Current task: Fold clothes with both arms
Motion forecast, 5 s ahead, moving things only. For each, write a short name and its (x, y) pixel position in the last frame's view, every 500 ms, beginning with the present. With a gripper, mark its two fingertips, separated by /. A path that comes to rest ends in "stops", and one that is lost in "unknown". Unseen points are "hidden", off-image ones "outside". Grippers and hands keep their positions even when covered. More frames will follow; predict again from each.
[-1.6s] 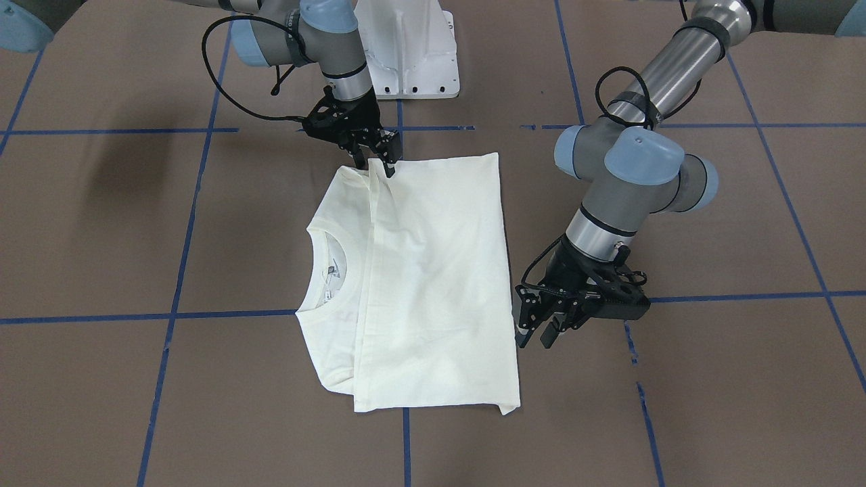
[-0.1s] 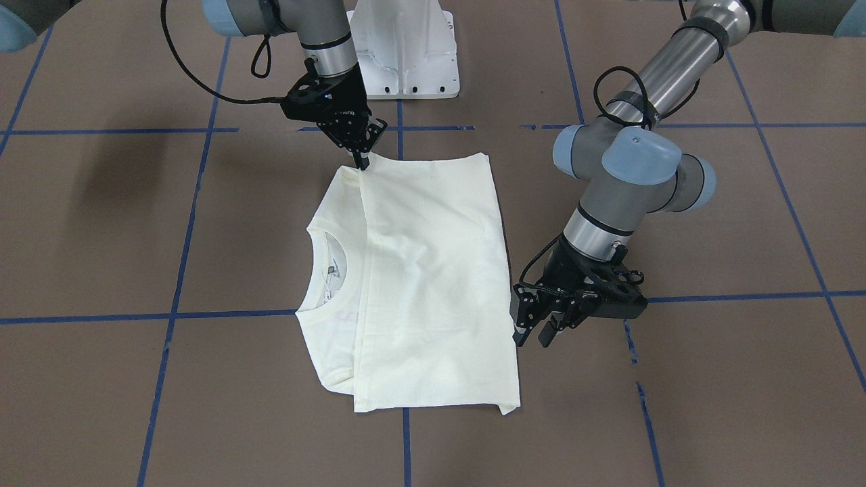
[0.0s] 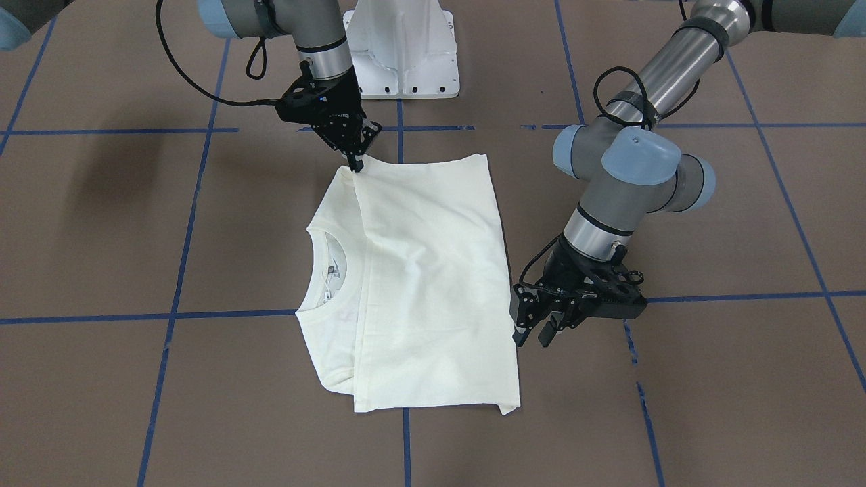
robot's left gripper: (541, 345)/(517, 344) (540, 344)/(516, 344) (542, 344)/(519, 343) (543, 344)/(520, 343) (545, 343)/(522, 343) (545, 343)/(521, 343) (545, 343)/(521, 343) (546, 340)/(522, 339) (551, 305)/(529, 304) (515, 199)/(496, 201) (480, 141)/(462, 146)
robot's right gripper: (358, 171)/(357, 171) (353, 169)/(347, 168) (357, 169)/(342, 167) (355, 173)/(335, 167) (355, 178)/(332, 167) (353, 185)/(332, 173) (349, 183)/(340, 178) (353, 178)/(352, 178) (350, 167)/(349, 167) (341, 159)/(340, 158) (340, 156)/(339, 156)

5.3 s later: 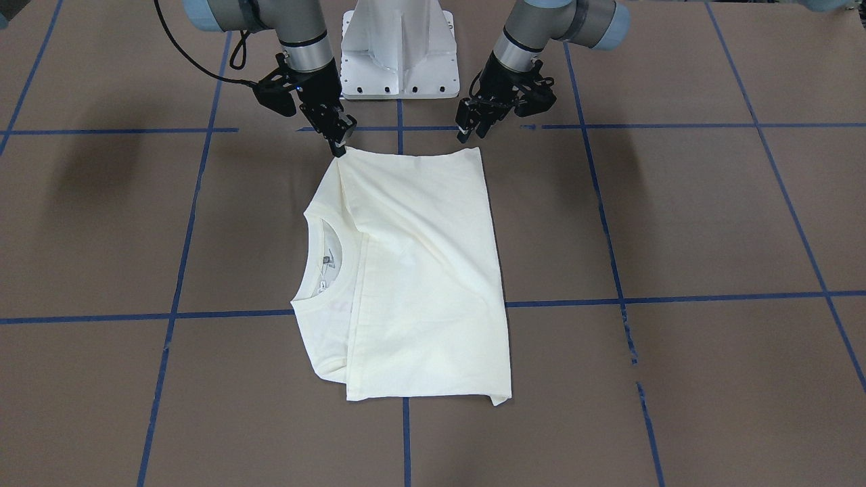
white T-shirt: (409, 275) (409, 275) (409, 275) (409, 275) (407, 270) (399, 253) (389, 235) (389, 245) (395, 267) (398, 281) (399, 285)
robot's left gripper: (477, 139)/(459, 143) (480, 146)/(463, 151) (478, 149)/(463, 154) (470, 158)/(470, 158) (465, 146)/(464, 146) (450, 119)/(450, 119) (443, 107)/(443, 107) (463, 182)/(463, 182) (483, 254)/(482, 254) (491, 307)/(491, 307) (503, 329)/(492, 330)
robot's right gripper: (340, 157)/(339, 156) (340, 157)/(339, 156) (339, 157)/(338, 156) (339, 158)/(337, 157) (339, 155)/(338, 155) (326, 139)/(324, 138) (313, 124)/(311, 123) (314, 198)/(313, 198) (317, 275)/(316, 274) (317, 311)/(316, 310) (323, 325)/(321, 324)

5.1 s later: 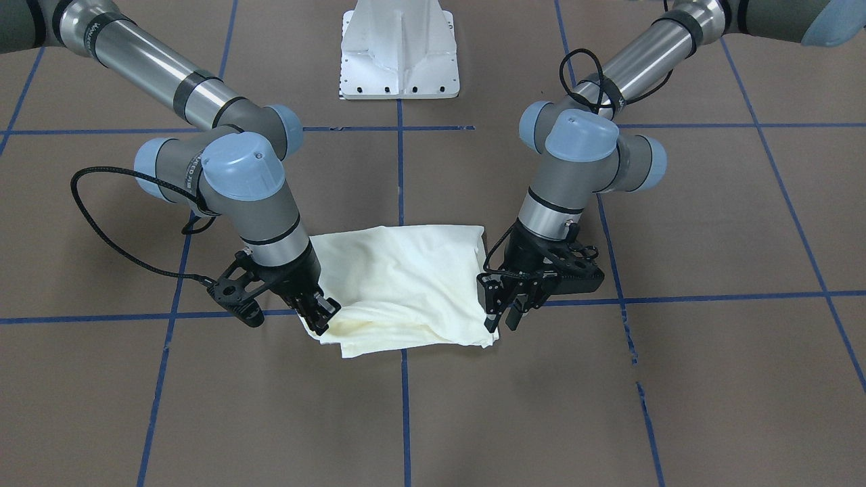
white T-shirt: (399, 287) (400, 287) (400, 287) (401, 286) (403, 281) (404, 277) (406, 273) (407, 270) (408, 267) (410, 264) (413, 261)
robot's left gripper: (508, 329)/(489, 331) (522, 321)/(507, 322) (488, 276)/(488, 276) (469, 248)/(468, 248) (477, 231)/(477, 231) (464, 209)/(464, 209) (462, 188)/(462, 188) (455, 185)/(455, 184) (443, 216)/(443, 215) (466, 214)/(466, 214) (494, 204)/(494, 204)
robot's right gripper: (322, 331)/(317, 328) (329, 345)/(298, 326) (339, 343)/(299, 321) (343, 342)/(304, 320) (347, 340)/(307, 318) (348, 339)/(309, 317) (346, 339)/(307, 317) (342, 341)/(302, 318) (301, 336)/(259, 317) stops

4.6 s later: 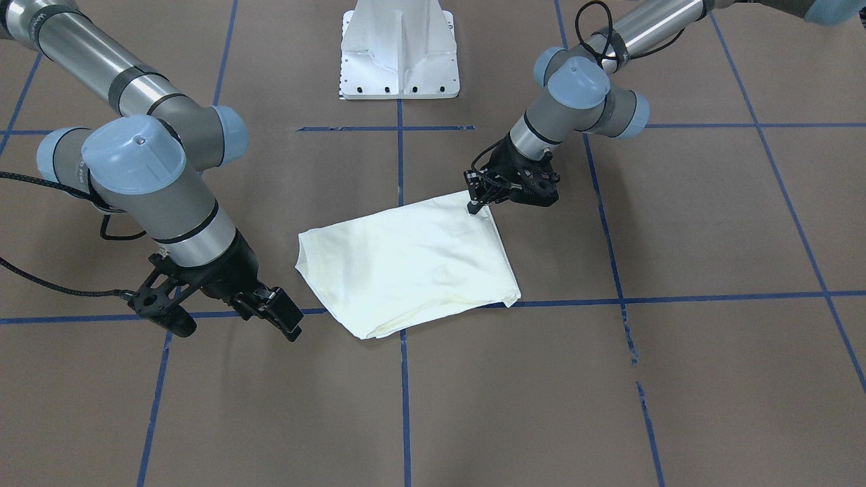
robot's left gripper: (469, 213)/(469, 213) (500, 204)/(500, 204) (556, 205)/(556, 205) (673, 231)/(673, 231) (844, 235)/(844, 235) outside outside outside outside/(863, 163) outside outside
robot's right gripper: (295, 336)/(252, 317) (295, 335)/(253, 316) (281, 337)/(239, 317) (144, 337)/(100, 321) outside outside outside outside outside outside outside

